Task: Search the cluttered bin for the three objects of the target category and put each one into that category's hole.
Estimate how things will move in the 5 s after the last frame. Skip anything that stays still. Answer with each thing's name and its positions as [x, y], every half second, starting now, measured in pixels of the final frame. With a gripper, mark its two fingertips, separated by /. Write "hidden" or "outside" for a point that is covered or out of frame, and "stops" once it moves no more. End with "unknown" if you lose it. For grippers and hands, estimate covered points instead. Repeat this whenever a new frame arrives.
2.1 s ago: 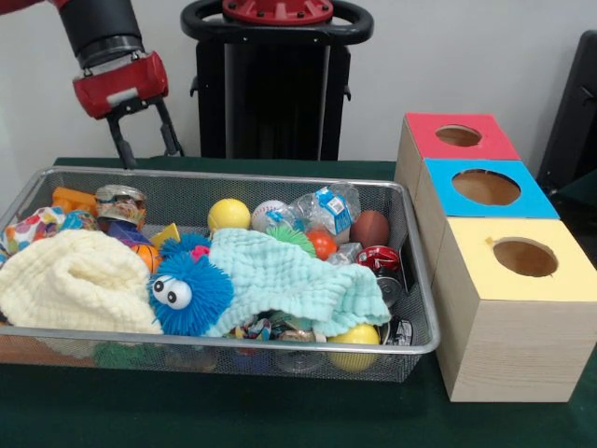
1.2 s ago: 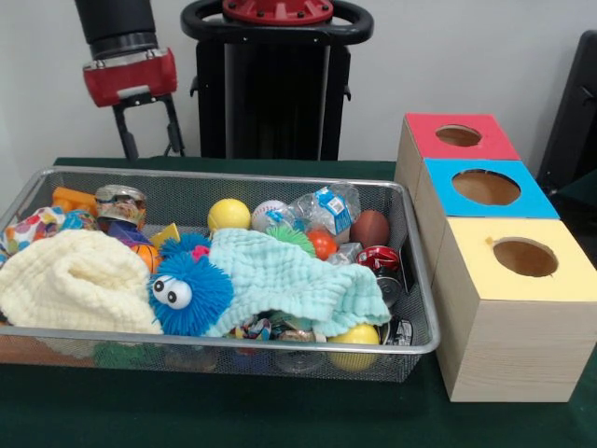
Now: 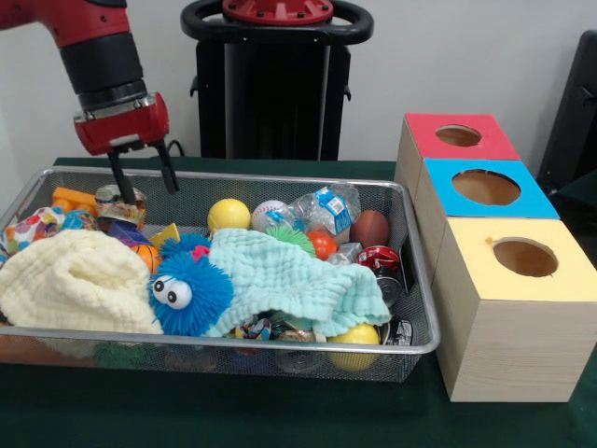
gripper: [166, 193]/[134, 202] [186, 211]/[155, 222] [173, 212]/[145, 222] [157, 207]/[127, 217] [109, 187]/[76, 195] [99, 187]/[66, 194] [113, 201]/[81, 210] [121, 196]/[92, 210] [127, 191]/[96, 206] [140, 196]/[108, 211] [221, 218]/[194, 231]

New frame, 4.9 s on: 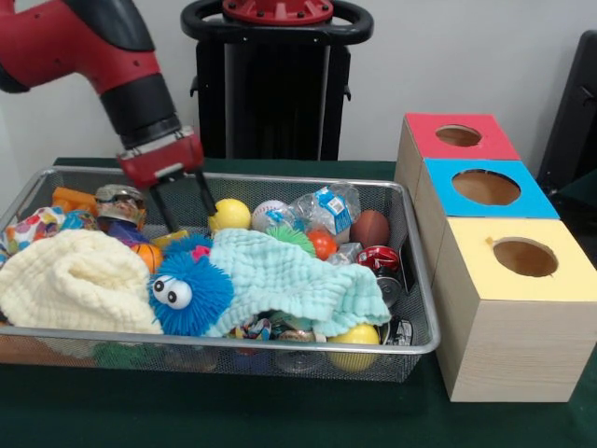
gripper: [206, 217]/[177, 230] [230, 219]/[203, 232] [224, 221]/[196, 233] [217, 223]/[189, 233] [216, 231]/[187, 238] [229, 227]/[199, 232] [246, 226]/[215, 229] [245, 217]/[213, 219] [230, 213]/[194, 213] [267, 238]/[232, 238] [285, 251]/[252, 251]

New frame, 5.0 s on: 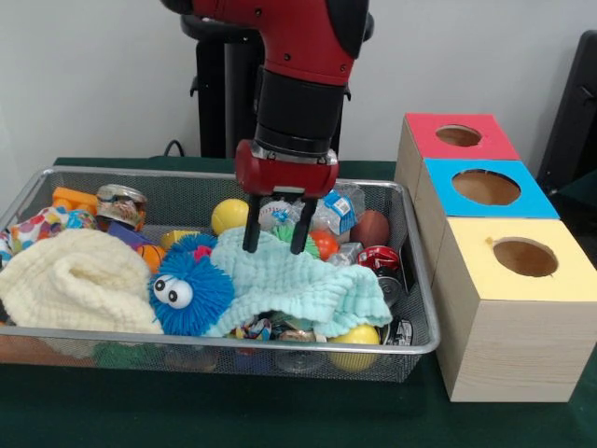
mint green cloth: [291, 281] [291, 281] [293, 289] [293, 289] [292, 290] [292, 290] [279, 276] [246, 237] [213, 183] [192, 174] [182, 145]
multicolored spiky caterpillar toy: [195, 256] [192, 256] [194, 263] [192, 263] [196, 263] [196, 263] [191, 241] [183, 174] [166, 113] [146, 104] [139, 64]
blue spiky ball with eyes: [190, 294] [190, 294] [194, 289] [192, 290] [193, 289] [193, 289] [187, 286] [185, 285] [203, 276] stops
gripper: [285, 251]/[252, 251] [241, 267]/[207, 266] [243, 290]/[210, 289] [237, 294]/[204, 293] [221, 295]/[221, 295] [220, 295]/[220, 295] [214, 273]/[214, 273] [191, 179]/[191, 179] [173, 120]/[173, 120] [158, 113]/[158, 113] [151, 70]/[151, 70]

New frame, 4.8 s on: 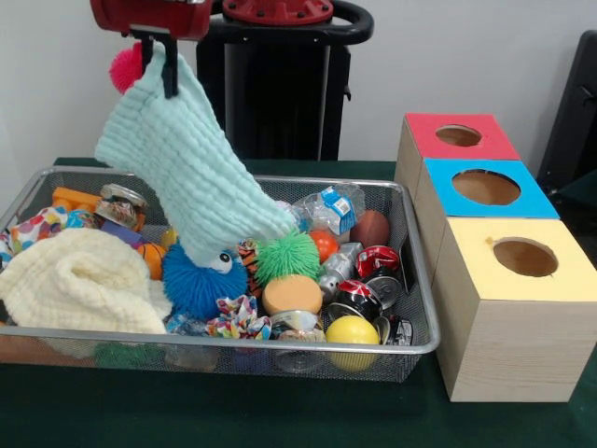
mint green cloth: [185, 159] [178, 125] [160, 122] [133, 136] [120, 159] [111, 197] [81, 256] [76, 299] [91, 313] [106, 318] [114, 323]
multicolored spiky caterpillar toy: [142, 83] [134, 36] [111, 21] [80, 28] [63, 48] [49, 89] hidden [30, 243] [56, 244] [87, 249] [100, 255]
gripper: [153, 92]/[153, 92] [147, 37]/[147, 37] [126, 21]/[126, 21] [90, 31]/[90, 31] [78, 62]/[78, 62] [71, 95]/[71, 95] [17, 177]/[17, 177] [22, 235]/[22, 235] [67, 263]/[67, 263] [108, 262]/[108, 262] [115, 275]/[110, 275]

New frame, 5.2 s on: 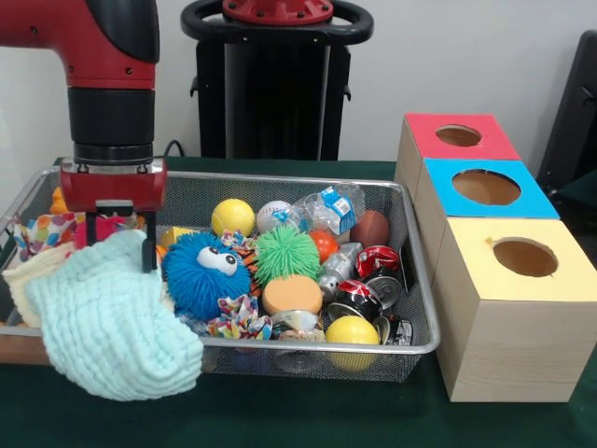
mint green cloth: [114, 322] [115, 322] [119, 323] [170, 324] [199, 332] stops
multicolored spiky caterpillar toy: [104, 254] [104, 254] [105, 254] [123, 259] [154, 260] stops
gripper: [134, 272]/[100, 274] [144, 272]/[104, 274] [166, 260]/[125, 262] [264, 243]/[226, 247] [288, 236]/[250, 239] [183, 242]/[141, 244] [117, 235]/[78, 236] [212, 238]/[173, 241] [282, 223]/[246, 226] [274, 229]/[241, 230] [247, 230]/[214, 229]

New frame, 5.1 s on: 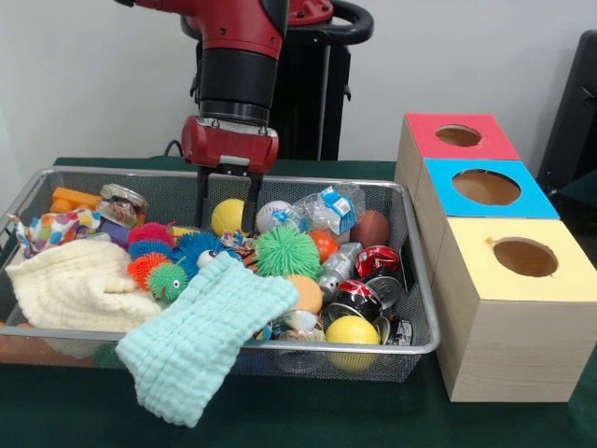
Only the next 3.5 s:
gripper: [239, 229]/[206, 227] [232, 227]/[199, 225] [227, 224]/[194, 221] [221, 217]/[189, 213] [227, 207]/[195, 203] [207, 214]/[176, 210] [187, 209]/[156, 206] [203, 200]/[173, 197]

